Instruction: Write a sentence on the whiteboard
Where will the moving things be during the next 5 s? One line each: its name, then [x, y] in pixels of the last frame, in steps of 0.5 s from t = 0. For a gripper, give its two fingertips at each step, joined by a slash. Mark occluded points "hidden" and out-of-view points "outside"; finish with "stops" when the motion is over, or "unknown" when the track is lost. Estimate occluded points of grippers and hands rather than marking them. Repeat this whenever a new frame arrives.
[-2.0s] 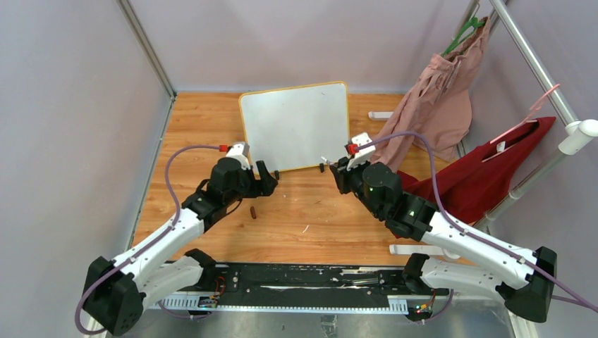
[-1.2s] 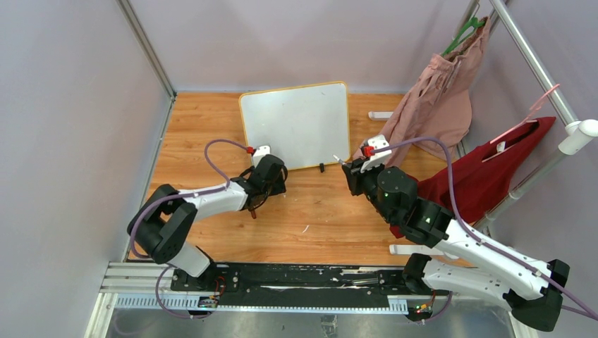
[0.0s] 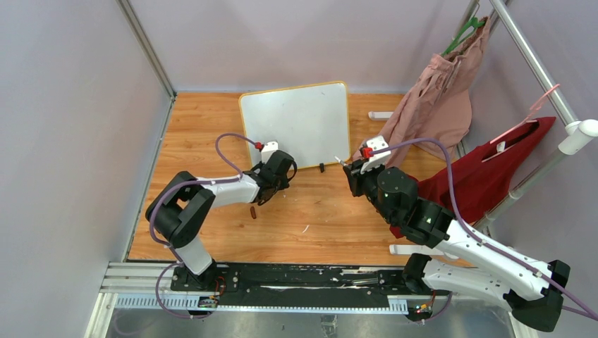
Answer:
yellow-framed whiteboard: [296, 127] [296, 127] [296, 128] [301, 141] stops
white marker pen: [346, 164] [345, 165] [346, 166] [345, 169] [345, 171] [345, 171] [345, 171] [336, 172] [317, 161] [302, 152] [290, 146]
robot's left gripper: [276, 180]/[283, 179] [276, 176]/[280, 176] [277, 179]/[280, 179] [280, 191]/[283, 191] [280, 194]/[284, 194] [280, 195]/[284, 195] [273, 196]/[289, 192] [239, 166]/[261, 161] [235, 146]/[254, 142] [242, 153]/[255, 148] [243, 155]/[253, 148]
robot's right gripper: [346, 165]/[348, 164] [345, 166]/[348, 165] [346, 167]/[348, 166] [346, 170]/[349, 169] [346, 171]/[349, 170] [346, 171]/[349, 170] [348, 171]/[350, 170] [338, 172]/[341, 171] [318, 161]/[321, 159] [302, 152]/[305, 150] [290, 145]/[292, 144]

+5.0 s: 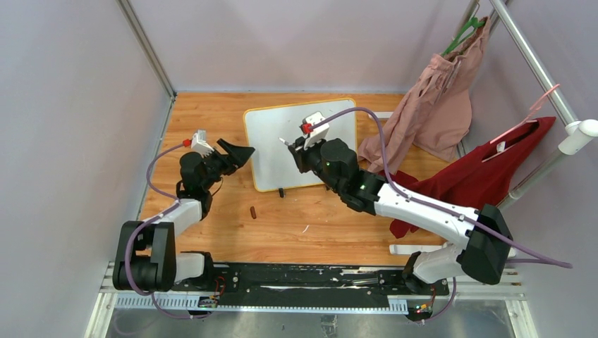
white marker pen: [290, 146] [288, 145] [285, 143] [282, 142] [279, 142] [275, 139] [271, 136] [270, 135] [269, 135] [273, 138] [277, 140]
robot's left gripper: [243, 155]/[253, 148] [242, 146]/[248, 141] [248, 143]/[250, 140] stops
robot's right gripper: [290, 146]/[292, 144] [287, 145]/[289, 143] [285, 143]/[288, 142] [281, 141]/[284, 140] [278, 141]/[280, 140] [275, 140]/[277, 139] [271, 135]/[273, 134] [267, 136]/[270, 135] [269, 136]/[271, 135] [271, 137]/[273, 136] [275, 143]/[278, 142]

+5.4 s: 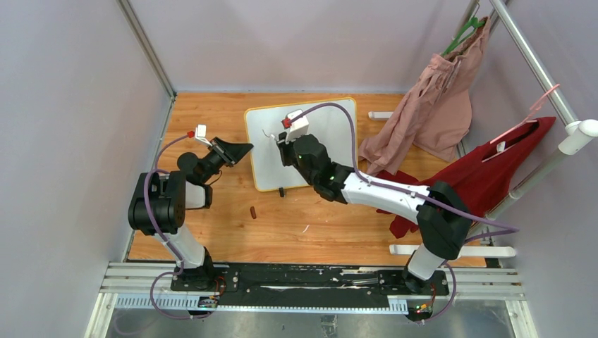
white marker pen: [279, 141] [279, 139] [279, 138] [279, 141] [282, 147] [285, 146] [287, 143] [284, 147] [284, 145] [289, 145] [294, 140]
robot's right gripper: [279, 141]/[281, 140] [281, 136]/[284, 135] [279, 138]/[282, 137] [278, 140]/[280, 139] [281, 149]/[283, 148] [285, 143]/[288, 142] [287, 142]/[290, 141] [284, 146]/[286, 145] [283, 145]/[286, 144] [289, 144]/[291, 143] [294, 141]/[296, 139]

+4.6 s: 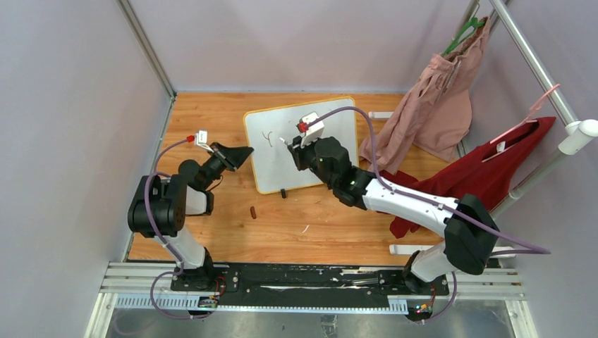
white marker pen: [290, 146] [295, 139] [318, 141] [343, 166] [339, 167] [335, 169] [327, 165] [318, 160] [309, 155] [302, 153] [297, 152]
robot's left gripper: [251, 148]/[252, 148] [236, 144]/[247, 144] [207, 98]/[236, 94] [237, 99]/[264, 96] [246, 78]/[274, 82] [233, 92]/[256, 95] [226, 105]/[240, 101] [241, 119]/[249, 115] [247, 119]/[251, 117] [249, 123]/[251, 122] [251, 122]/[251, 122]
robot's right gripper: [289, 145]/[292, 144] [296, 140]/[298, 138] [320, 141]/[322, 140] [347, 167]/[350, 166] [346, 171]/[349, 169] [338, 170]/[340, 169] [331, 169]/[333, 167] [319, 161]/[321, 159] [312, 156]/[314, 154] [304, 153]/[306, 152] [299, 153]/[302, 151]

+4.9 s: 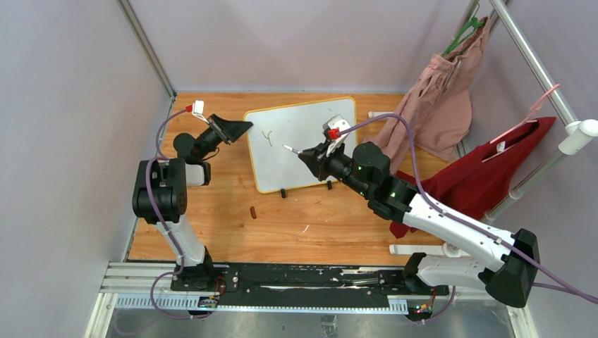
white marker pen: [297, 152] [293, 149] [289, 147] [285, 146] [284, 146] [285, 147] [285, 148] [288, 150] [291, 146] [290, 143] [287, 143]
robot's right gripper: [300, 153]/[302, 151] [295, 146]/[298, 144] [291, 149]/[294, 148] [285, 145]/[287, 144] [285, 148]/[287, 147] [285, 146]/[287, 145] [286, 148]/[288, 147] [288, 150]/[291, 149] [291, 147]/[293, 145] [291, 142]/[293, 141] [287, 144]/[289, 143]

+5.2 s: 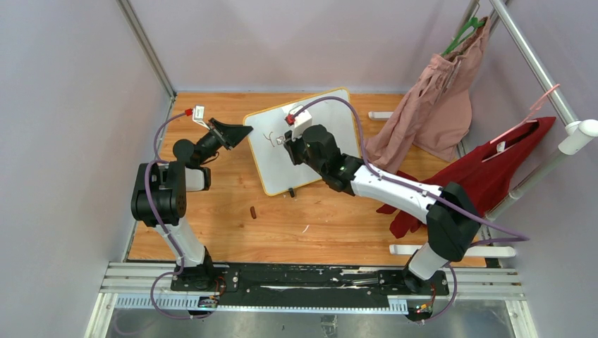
white marker pen: [285, 144] [293, 136] [294, 137] [294, 138] [296, 140] [299, 144] [303, 143] [303, 139] [302, 136] [306, 133] [316, 129]
robot's right gripper: [286, 144]/[288, 142] [295, 134]/[298, 133] [295, 136]/[297, 135] [295, 137]/[297, 136] [296, 140]/[298, 139] [299, 145]/[301, 144] [304, 144]/[306, 142] [304, 139]/[306, 138] [302, 135]/[304, 134] [304, 135]/[306, 134] [317, 128]/[319, 128]

